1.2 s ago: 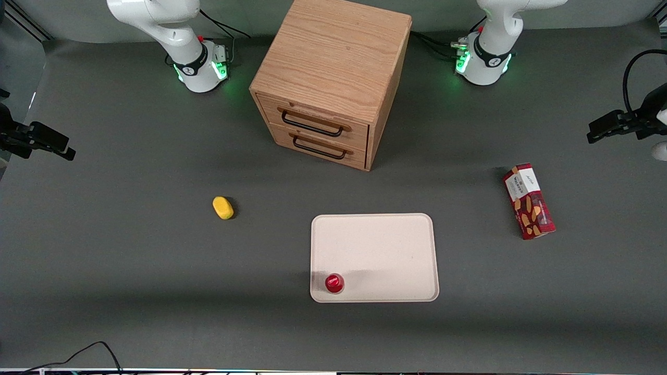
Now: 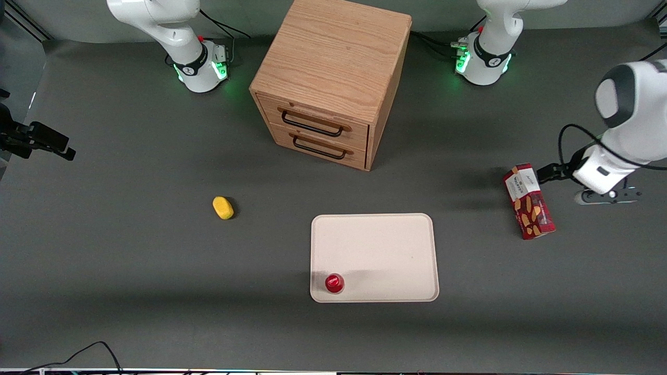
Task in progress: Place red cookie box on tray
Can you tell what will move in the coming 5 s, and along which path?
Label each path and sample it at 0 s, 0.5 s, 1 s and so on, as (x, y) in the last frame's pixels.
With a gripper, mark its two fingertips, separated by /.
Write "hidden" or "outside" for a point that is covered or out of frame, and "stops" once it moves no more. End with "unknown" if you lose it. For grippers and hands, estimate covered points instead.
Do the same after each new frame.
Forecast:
red cookie box: (528, 201) (528, 201) (528, 201) (528, 199) (511, 202) (476, 215) (440, 228) (420, 241) (417, 253) stops
gripper: (542, 180)/(576, 178) (527, 199)/(558, 197) (521, 211)/(548, 210) (527, 211)/(533, 210) (532, 192)/(536, 192) (529, 178)/(534, 177) (443, 220)/(448, 219) (419, 256)/(424, 256) (417, 262)/(421, 261) (418, 261)/(425, 259) (424, 251)/(453, 243)

